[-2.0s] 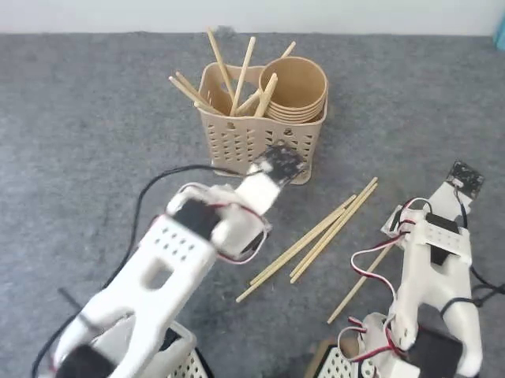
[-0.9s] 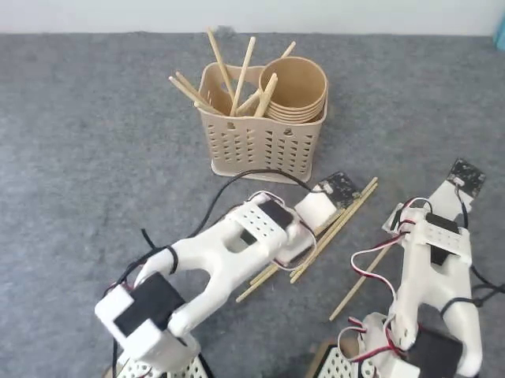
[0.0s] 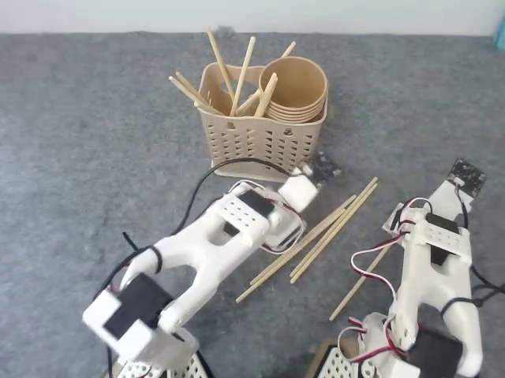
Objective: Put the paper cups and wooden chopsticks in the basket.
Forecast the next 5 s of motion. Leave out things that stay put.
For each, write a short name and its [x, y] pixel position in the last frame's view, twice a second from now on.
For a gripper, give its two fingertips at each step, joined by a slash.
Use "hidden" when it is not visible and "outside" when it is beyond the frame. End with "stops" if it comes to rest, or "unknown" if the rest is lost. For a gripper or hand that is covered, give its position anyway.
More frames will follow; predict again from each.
wooden chopstick: [291, 255] [291, 255] [291, 255] [294, 263] [295, 269] [296, 275] stops
wooden chopstick: [303, 239] [303, 239] [303, 239] [304, 240] [307, 235] [313, 263] [317, 259] [319, 214] [276, 137] [238, 59] [241, 45]
wooden chopstick: [334, 227] [334, 227] [334, 227] [334, 227] [337, 230] [345, 242] stops
wooden chopstick: [335, 233] [335, 233] [335, 233] [335, 233] [339, 237] [350, 248] stops
left gripper: [270, 230]/[282, 240] [273, 231]/[284, 242] [276, 237]/[288, 248] [286, 239]/[298, 252] [299, 235]/[305, 242] [300, 265]/[305, 270] [303, 263]/[307, 268] [309, 215]/[314, 220] [267, 137]/[275, 142] [232, 57]/[242, 62] [237, 32]/[250, 34]

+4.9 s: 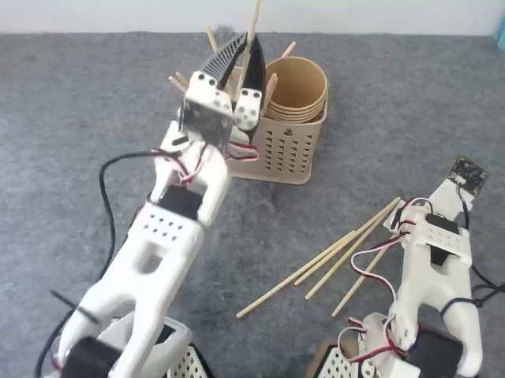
wooden chopstick: [249, 43] [218, 52] [225, 93] [229, 118] stops
wooden chopstick: [373, 265] [373, 265] [373, 265] [373, 265] [371, 261] [366, 204] [313, 109] hidden hidden [234, 122] [234, 122]
left gripper: [246, 33]/[256, 35] [211, 29]/[234, 31] [182, 65]/[240, 76] [147, 105]/[199, 115] [130, 144]/[137, 143] [140, 155]/[146, 155] [140, 150]/[145, 150] stops
right gripper: [398, 228]/[405, 232] [398, 228]/[405, 232] [398, 228]/[405, 232] [398, 229]/[404, 233] [394, 225]/[401, 230] [386, 163]/[394, 167] [326, 46]/[339, 46] [210, 0]/[223, 0] outside [249, 0]/[280, 0] [369, 85]/[388, 91]

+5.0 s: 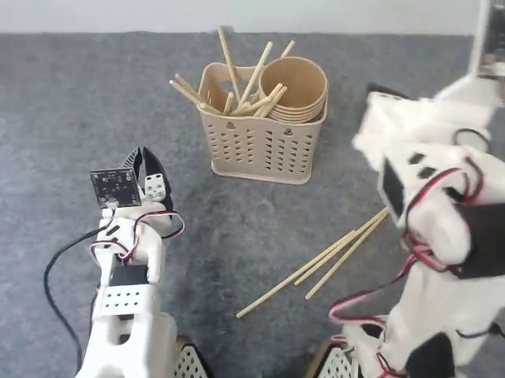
wooden chopstick: [296, 274] [296, 274] [296, 274] [296, 274] [296, 274] [296, 274] [296, 274] [296, 274] [296, 274] [296, 272] [300, 262]
left gripper: [139, 146]/[144, 146] [147, 150]/[151, 150] [147, 150]/[151, 150] [147, 150]/[151, 150] [147, 152]/[152, 152] [156, 160]/[161, 160] [206, 197]/[213, 199] [273, 243]/[280, 249] [294, 255]/[304, 266] [300, 257]/[309, 266] [305, 254]/[309, 260]
right gripper: [369, 85]/[388, 91] [390, 200]/[407, 208] [382, 211]/[398, 221] [375, 222]/[390, 233] [384, 217]/[396, 225] [389, 219]/[398, 225] [385, 246]/[391, 251] stops

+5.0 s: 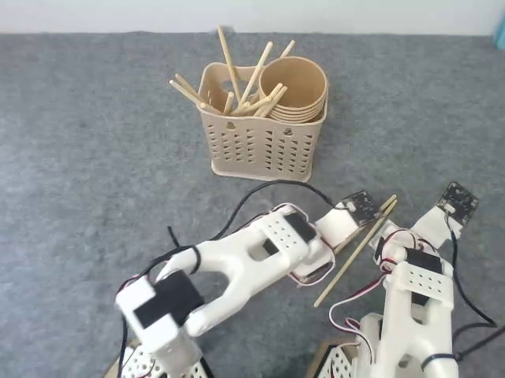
wooden chopstick: [300, 262] [283, 227] [266, 203] [255, 196] stops
left gripper: [305, 254]/[309, 260] [290, 215]/[296, 220] [271, 187]/[278, 190] [259, 177]/[266, 180] stops
right gripper: [387, 244]/[393, 249] [386, 244]/[392, 249] [386, 230]/[397, 237] [378, 216]/[393, 227] [378, 214]/[389, 222] [383, 209]/[392, 215] [391, 180]/[398, 184] [386, 166]/[397, 172] [367, 210]/[384, 219] [362, 219]/[380, 228] [362, 221]/[378, 229]

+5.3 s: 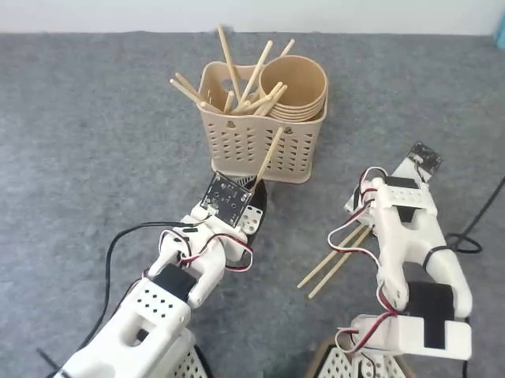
wooden chopstick: [252, 193] [252, 193] [252, 193] [252, 193] [252, 193] [245, 191] [245, 191] [248, 192] [253, 190] [260, 186] [182, 112]
wooden chopstick: [346, 240] [345, 240] [345, 239] [372, 171] [388, 44] [270, 32] [260, 72] [257, 88] stops
wooden chopstick: [353, 248] [350, 244] [348, 240] [376, 174] [391, 48] [274, 35] [264, 74] [261, 89] stops
left gripper: [256, 176]/[263, 179] [256, 176]/[263, 179] [256, 176]/[263, 179] [256, 176]/[263, 180] [256, 176]/[263, 180] [249, 172]/[256, 175] [249, 172]/[256, 175] [252, 175]/[259, 178] [257, 175]/[265, 178] [264, 172]/[271, 176] [178, 109]/[189, 109]
right gripper: [361, 223]/[376, 232] [364, 219]/[375, 227] [368, 215]/[375, 221] [387, 146]/[396, 153] [417, 13]/[431, 18] [278, 4]/[295, 3] [258, 17]/[282, 13] [319, 111]/[343, 111] [376, 200]/[394, 204] [394, 250]/[406, 255] [392, 254]/[404, 258]

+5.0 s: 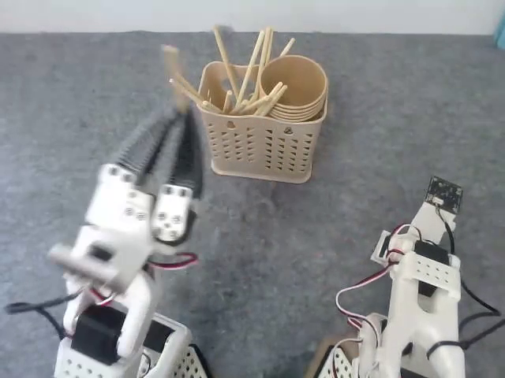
wooden chopstick: [182, 112] [140, 39] hidden hidden [159, 208] stops
left gripper: [178, 109]/[189, 109] [159, 21]/[173, 21] [194, 0]/[213, 0] [155, 0]/[184, 0] [92, 35]/[121, 33] [108, 121]/[131, 118] [147, 170]/[173, 171] [158, 184]/[181, 186] [158, 187]/[180, 191] [162, 194]/[180, 198] [163, 194]/[178, 198]

